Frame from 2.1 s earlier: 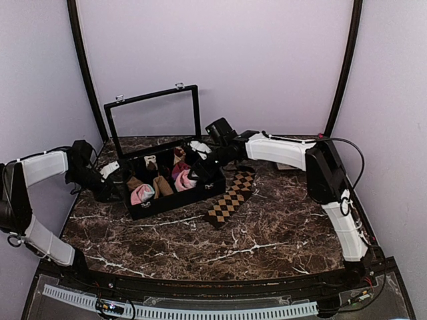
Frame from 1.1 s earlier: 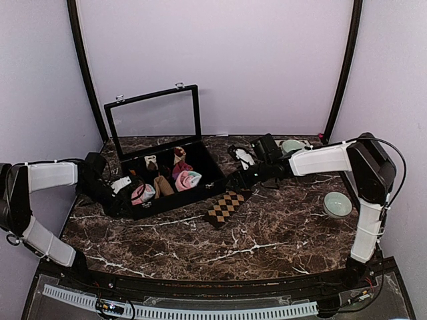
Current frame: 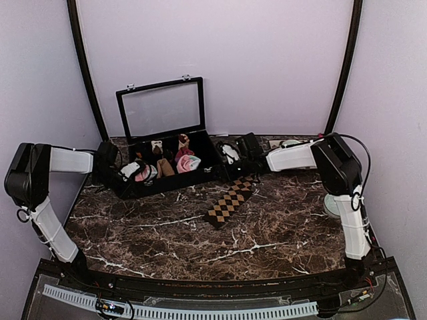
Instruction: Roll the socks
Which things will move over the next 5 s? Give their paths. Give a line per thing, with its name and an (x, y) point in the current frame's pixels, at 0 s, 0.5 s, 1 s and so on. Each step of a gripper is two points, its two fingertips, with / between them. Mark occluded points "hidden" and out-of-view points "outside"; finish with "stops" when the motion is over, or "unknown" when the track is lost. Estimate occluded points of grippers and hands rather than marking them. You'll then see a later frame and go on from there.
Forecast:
brown argyle sock: (233, 198) (233, 198) (233, 198) (232, 199) (230, 204) (231, 207) stops
robot's left gripper: (133, 190)/(138, 195) (124, 178)/(129, 189) (119, 184)/(124, 195) (114, 181)/(123, 200) (157, 200)/(153, 222) (196, 220)/(188, 236) (215, 228)/(211, 237) (217, 232)/(217, 233) (217, 227)/(214, 233) (215, 228)/(210, 238) (218, 228)/(215, 236)
robot's right gripper: (213, 177)/(223, 171) (216, 210)/(229, 198) (206, 229)/(216, 218) (209, 226)/(216, 219) (216, 231)/(216, 231) (222, 235)/(222, 235) (224, 236)/(224, 236) stops

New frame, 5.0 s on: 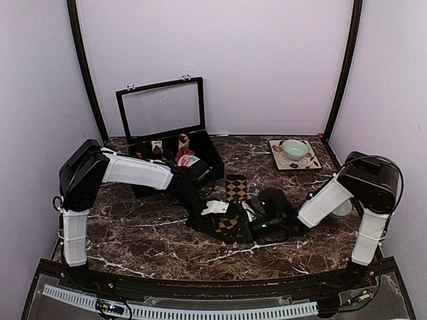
brown argyle sock: (232, 207) (232, 207) (233, 206) (232, 208) (228, 214) (227, 217) (227, 217) (227, 217) (226, 216) (223, 218) (222, 218)
robot's left gripper: (218, 228)/(215, 236) (218, 229)/(214, 238) (218, 233)/(217, 235) (223, 236)/(223, 236) (214, 247)/(214, 247) (214, 247)/(214, 247) (214, 247)/(214, 247) (214, 246)/(214, 247) (204, 238)/(203, 244) (205, 231)/(201, 241) (208, 244)/(202, 255)
robot's right gripper: (227, 237)/(227, 237) (227, 237)/(227, 237) (227, 238)/(228, 237) (235, 237)/(250, 226) (262, 221)/(282, 212) (227, 259)/(234, 242) (216, 259)/(218, 248) (221, 253)/(221, 252) (221, 248)/(221, 248) (219, 252)/(219, 252) (216, 251)/(216, 251)

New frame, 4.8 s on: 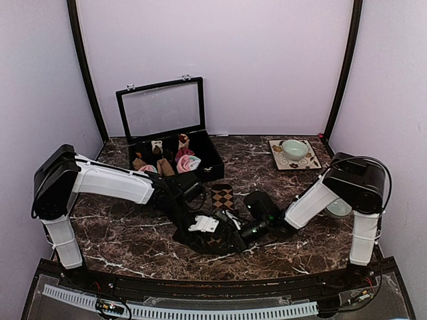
robot's left gripper: (210, 241)/(204, 251) (210, 244)/(205, 252) (208, 247)/(207, 248) (211, 243)/(211, 243) (210, 250)/(210, 250) (208, 250)/(208, 250) (208, 248)/(207, 249) (207, 248)/(207, 249) (207, 247)/(207, 248) (194, 232)/(192, 239) (206, 236)/(202, 247)
robot's right gripper: (216, 252)/(216, 252) (216, 251)/(216, 251) (216, 249)/(218, 249) (232, 248)/(238, 242) (236, 249)/(252, 224) (247, 246)/(260, 226) (218, 259)/(220, 246) (214, 256)/(215, 247) (216, 252)/(216, 252) (215, 246)/(215, 246) (218, 248)/(218, 248)

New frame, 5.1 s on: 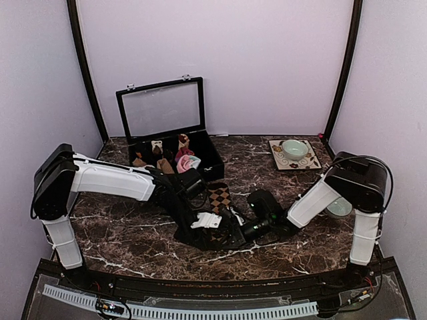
robot's left gripper: (210, 238)/(205, 249) (209, 241)/(206, 249) (209, 244)/(208, 245) (210, 249)/(210, 249) (208, 248)/(208, 249) (207, 248)/(207, 248) (207, 247)/(207, 248) (207, 247)/(207, 247) (206, 246)/(206, 247) (193, 232)/(193, 239) (199, 234)/(197, 241)
robot's right gripper: (218, 247)/(218, 247) (218, 247)/(218, 247) (218, 247)/(220, 247) (238, 239)/(243, 235) (235, 253)/(246, 226) (237, 245)/(244, 228) (221, 260)/(221, 246) (215, 253)/(215, 244) (215, 247)/(215, 247) (216, 247)/(216, 246) (214, 250)/(214, 249)

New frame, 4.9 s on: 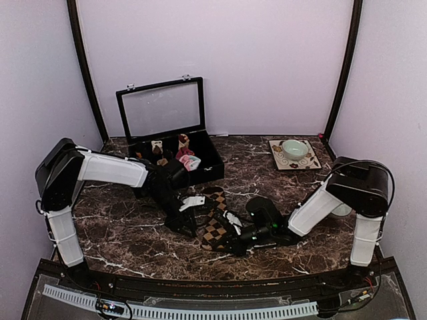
robot's left gripper: (196, 229)/(195, 237) (204, 241)/(200, 251) (208, 241)/(206, 246) (210, 243)/(210, 244) (211, 244)/(211, 244) (210, 243)/(210, 243) stops
robot's right gripper: (214, 249)/(214, 249) (214, 246)/(214, 246) (214, 246)/(215, 246) (219, 247)/(222, 245) (235, 243)/(249, 232) (255, 223)/(271, 207) (219, 247)/(221, 235) (215, 255)/(215, 245) (213, 249)/(213, 239) (216, 249)/(217, 242) (217, 243)/(217, 243)

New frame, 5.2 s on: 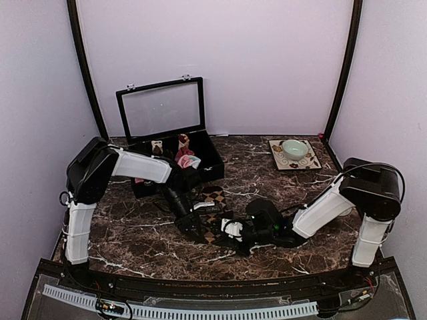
brown argyle sock: (216, 215) (218, 218) (220, 221) (221, 221) (222, 221) (223, 221) stops
robot's left gripper: (200, 239)/(200, 241) (191, 231)/(190, 236) (208, 244)/(205, 250) (214, 242)/(211, 249) (215, 246)/(214, 247) (218, 248)/(218, 248) (217, 247)/(217, 247) stops
robot's right gripper: (217, 242)/(217, 242) (217, 244)/(217, 244) (222, 249)/(222, 249) (223, 249)/(223, 249) (223, 249)/(223, 249) (230, 249)/(232, 246) (242, 246)/(252, 235) (253, 235)/(264, 218) (238, 248)/(242, 232) (224, 253)/(226, 241) (222, 250)/(223, 246)

